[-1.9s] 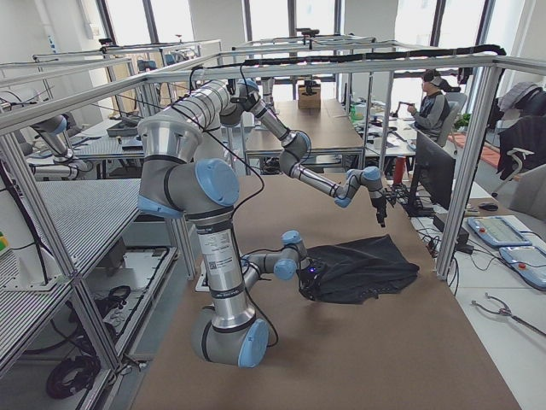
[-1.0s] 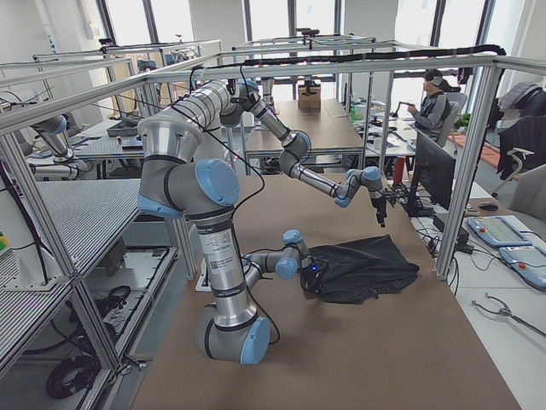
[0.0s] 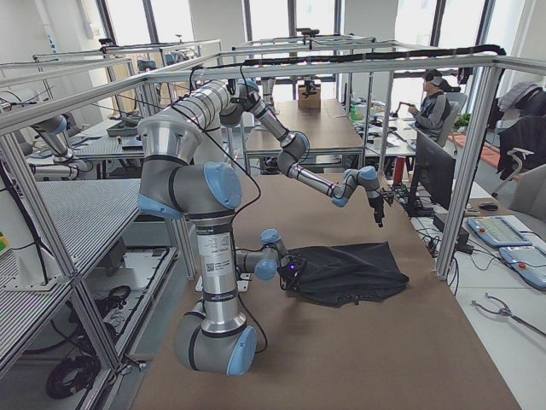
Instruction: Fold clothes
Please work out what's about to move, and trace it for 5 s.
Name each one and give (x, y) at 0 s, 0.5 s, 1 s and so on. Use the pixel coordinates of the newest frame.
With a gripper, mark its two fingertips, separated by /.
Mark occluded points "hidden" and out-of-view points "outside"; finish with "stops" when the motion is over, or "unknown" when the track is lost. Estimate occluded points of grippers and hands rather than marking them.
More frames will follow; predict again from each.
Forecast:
left gripper: (295, 292)/(298, 291) (292, 291)/(295, 290) (290, 289)/(294, 287) (291, 286)/(295, 284) (292, 283)/(296, 280) (292, 280)/(296, 277) (291, 282)/(294, 279) (289, 283)/(292, 281) (288, 284)/(290, 283) (286, 287)/(289, 285) (289, 289)/(292, 287)
right gripper: (379, 227)/(382, 226) (378, 227)/(382, 226) (378, 227)/(382, 226) (378, 227)/(382, 226) (377, 227)/(382, 226) (377, 227)/(381, 227) (376, 229)/(380, 228) (376, 230)/(379, 229) (376, 231)/(379, 230) (376, 231)/(379, 230) (365, 232)/(368, 231)

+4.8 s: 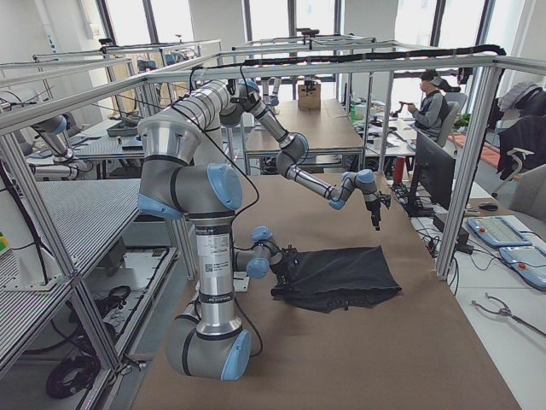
left gripper: (285, 288)/(288, 286) (294, 291)/(298, 289) (303, 295)/(307, 291) (307, 296)/(311, 292) (307, 296)/(311, 292) (307, 296)/(311, 292) (307, 296)/(311, 292) (307, 296)/(311, 292) (304, 297)/(307, 293) (295, 299)/(298, 295) (286, 301)/(289, 298)
right gripper: (376, 231)/(380, 230) (350, 233)/(353, 232) (323, 235)/(326, 233) (306, 238)/(308, 236) (293, 241)/(296, 239) (281, 244)/(283, 243) (275, 247)/(277, 245) (275, 248)/(278, 247) (276, 250)/(278, 248) stops

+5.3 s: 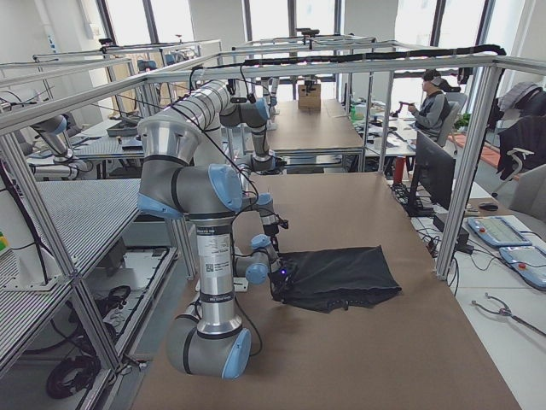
black shirt: (337, 278) (337, 277) (337, 277) (337, 276) (330, 275) (323, 275) (330, 275) (336, 276) (341, 277) (346, 276) (349, 275)
left gripper: (281, 302)/(284, 299) (281, 298)/(284, 296) (282, 294)/(285, 292) (282, 290)/(285, 289) (280, 279)/(283, 278) (277, 266)/(280, 265) (299, 268)/(302, 267) (320, 273)/(323, 272) (340, 281)/(342, 280) (354, 289)/(357, 288) (365, 301)/(368, 299)
right gripper: (277, 253)/(280, 252) (277, 252)/(280, 251) (277, 252)/(279, 251) (277, 251)/(279, 250) (279, 238)/(281, 238) (281, 224)/(284, 223) (304, 220)/(306, 219) (324, 222)/(326, 221) (343, 230)/(345, 229) (353, 237)/(356, 236) (358, 232)/(360, 231)

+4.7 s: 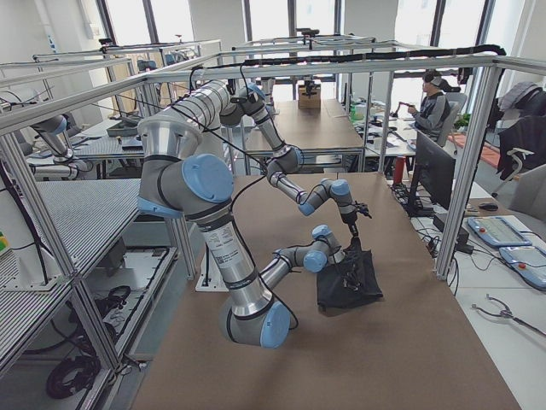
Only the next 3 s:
left gripper: (358, 292)/(361, 290) (369, 306)/(372, 303) (379, 319)/(383, 317) (388, 331)/(392, 328) outside outside outside
right gripper: (355, 237)/(357, 237) (359, 230)/(362, 229) (363, 222)/(366, 221) (365, 211)/(368, 211) (350, 181)/(353, 180) (336, 156)/(339, 155) (329, 153)/(333, 152)

